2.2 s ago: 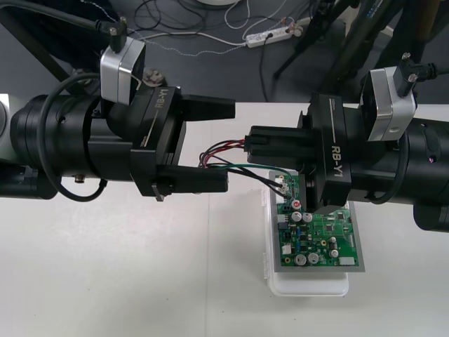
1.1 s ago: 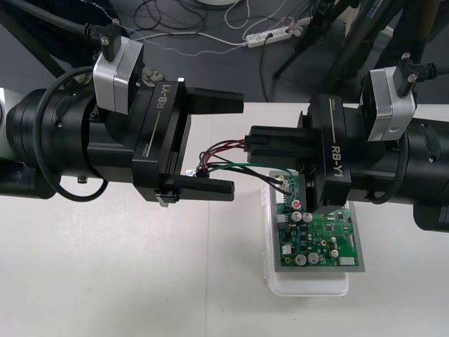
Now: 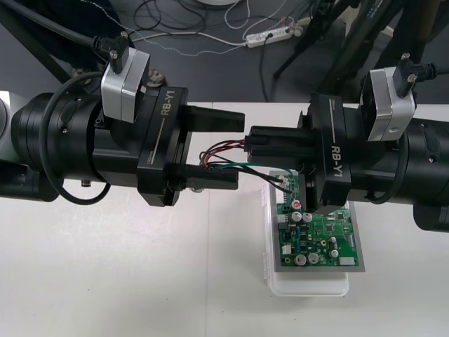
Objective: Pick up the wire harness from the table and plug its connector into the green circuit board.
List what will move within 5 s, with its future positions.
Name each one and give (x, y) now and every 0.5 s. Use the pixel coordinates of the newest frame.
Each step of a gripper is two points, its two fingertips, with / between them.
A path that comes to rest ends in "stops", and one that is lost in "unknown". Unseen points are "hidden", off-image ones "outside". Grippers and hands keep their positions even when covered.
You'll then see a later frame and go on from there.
wire harness with black connector: (234, 164) (234, 165) (234, 167) (234, 167) (234, 166) (233, 167) (229, 173) (219, 187) (197, 200) (183, 206) (177, 213)
robot's left gripper: (234, 183)/(240, 134) (237, 162)/(238, 152) (238, 154)/(238, 152) (238, 155)/(238, 153) (238, 155)/(238, 153) (238, 155)/(238, 153) (231, 162)/(231, 160) (221, 179)/(221, 178) (192, 191)/(193, 189) (174, 197)/(174, 195) (167, 208)/(167, 206)
robot's right gripper: (250, 147)/(250, 137) (250, 147)/(250, 138) (249, 148)/(250, 138) (249, 163)/(250, 123) (249, 185)/(251, 106) (249, 185)/(251, 106) (249, 185)/(251, 106) (248, 185)/(251, 106) (269, 210)/(265, 142) (310, 210)/(308, 152) (350, 229)/(350, 177)

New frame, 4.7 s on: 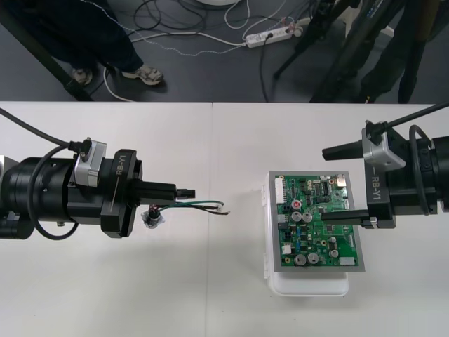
wire harness with black connector: (180, 207) (175, 216) (179, 223) (185, 227) (191, 231) (201, 237) (215, 246) (223, 242) (231, 236) (237, 233) (242, 232)
robot's left gripper: (172, 200)/(172, 198) (166, 211)/(167, 210) (173, 220)/(173, 219) (180, 230)/(180, 228) (183, 234)/(183, 233) (193, 233)/(193, 232) (208, 245)/(208, 244) (216, 241)/(216, 240) (227, 234)/(227, 233) (241, 232)/(241, 231) (250, 230)/(250, 229)
robot's right gripper: (323, 212)/(324, 157) (366, 234)/(367, 182) (387, 228)/(386, 177) (389, 239)/(385, 191) (387, 245)/(379, 199) (383, 236)/(376, 192) (376, 240)/(368, 195) (364, 240)/(357, 197) (361, 242)/(354, 198) (360, 242)/(352, 198) (355, 242)/(349, 198)

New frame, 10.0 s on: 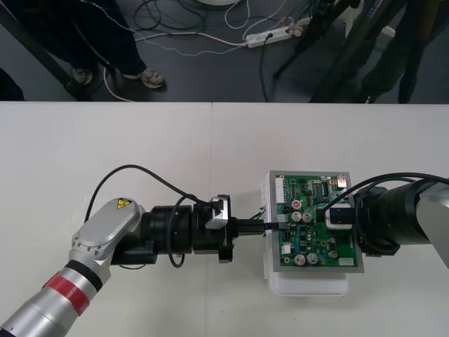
robot's left gripper: (259, 232)/(259, 231) (259, 232)/(259, 231) (260, 232)/(260, 231) (261, 234)/(260, 233) (262, 232)/(262, 231) (263, 231)/(263, 230) (265, 231)/(265, 230) (268, 240)/(267, 218) (271, 251)/(267, 203) (253, 247)/(251, 199) (217, 232)/(216, 186)
robot's right gripper: (354, 243)/(350, 199) (354, 243)/(350, 200) (354, 243)/(350, 200) (354, 243)/(350, 200) (354, 243)/(350, 200) (354, 243)/(350, 200) (354, 243)/(350, 200) (354, 243)/(350, 200) (354, 243)/(350, 200) (376, 243)/(369, 198) (404, 215)/(399, 163)

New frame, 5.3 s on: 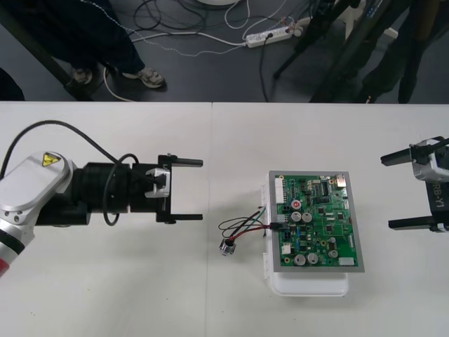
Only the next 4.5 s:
robot's left gripper: (198, 217)/(199, 171) (180, 180)/(180, 133) (149, 161)/(156, 110) (122, 142)/(127, 88) (136, 145)/(140, 90) (141, 150)/(146, 98) (152, 158)/(155, 107) stops
robot's right gripper: (389, 218)/(382, 163) (355, 207)/(353, 146) (342, 194)/(333, 136) (334, 187)/(326, 130) (333, 188)/(323, 128) (335, 191)/(325, 130) (335, 197)/(324, 139) stops

